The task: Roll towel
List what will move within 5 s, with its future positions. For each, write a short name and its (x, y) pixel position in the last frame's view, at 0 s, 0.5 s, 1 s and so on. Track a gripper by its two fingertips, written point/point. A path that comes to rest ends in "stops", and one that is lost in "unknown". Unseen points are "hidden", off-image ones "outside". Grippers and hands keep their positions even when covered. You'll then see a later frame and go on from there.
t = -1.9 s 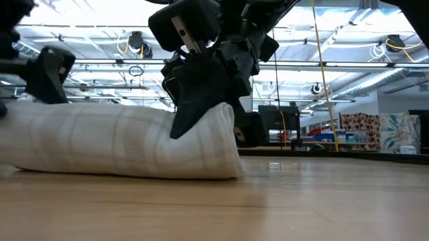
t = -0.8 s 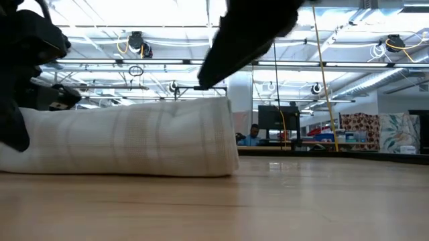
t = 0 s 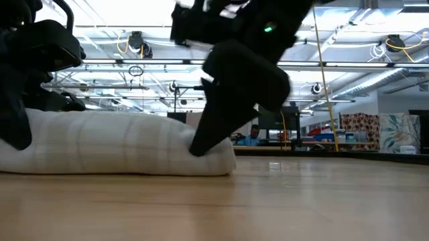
white striped towel: (113, 143) (99, 139) (101, 142) (103, 145) (104, 145) (105, 146) (103, 146) (102, 146) (101, 146) (102, 145) (104, 145)
robot's left gripper: (35, 163)/(16, 161) (10, 129)/outside (95, 86)/(69, 71) (76, 128)/(74, 128) (74, 126)/(73, 126) (76, 118)/(74, 118) (76, 118)/(74, 117) (71, 94)/(69, 93) (51, 78)/(45, 74) (47, 120)/(46, 120) (51, 99)/(49, 98)
robot's right gripper: (195, 151)/(199, 138) (186, 148)/(191, 156) (184, 142)/(190, 155) (180, 132)/(188, 151) (95, 44)/(113, 67) (81, 108)/(82, 108) (77, 120)/(77, 121) (82, 112)/(82, 112) (76, 149)/(76, 149) (78, 121)/(78, 121) (95, 137)/(95, 137)

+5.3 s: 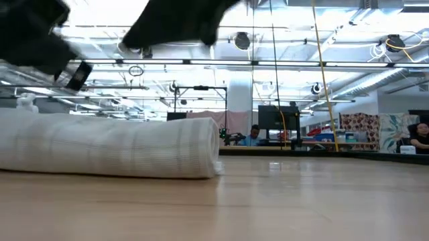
robot's left gripper: (71, 60)/(69, 58) outside (130, 42)/(130, 42) (135, 65)/(134, 64) (134, 80)/(133, 79) (130, 80)/(130, 80) (120, 74)/(120, 74) (108, 63)/(108, 63) (103, 57)/(103, 57) (103, 57)/(103, 57) (109, 61)/(109, 61)
robot's right gripper: (119, 63)/(119, 63) outside (276, 21)/(276, 21) (295, 73)/(295, 73) (298, 94)/(298, 94) (313, 91)/(313, 91) (332, 77)/(332, 77) (340, 65)/(340, 65) (353, 53)/(353, 53) (344, 56)/(344, 56) (340, 63)/(340, 63)

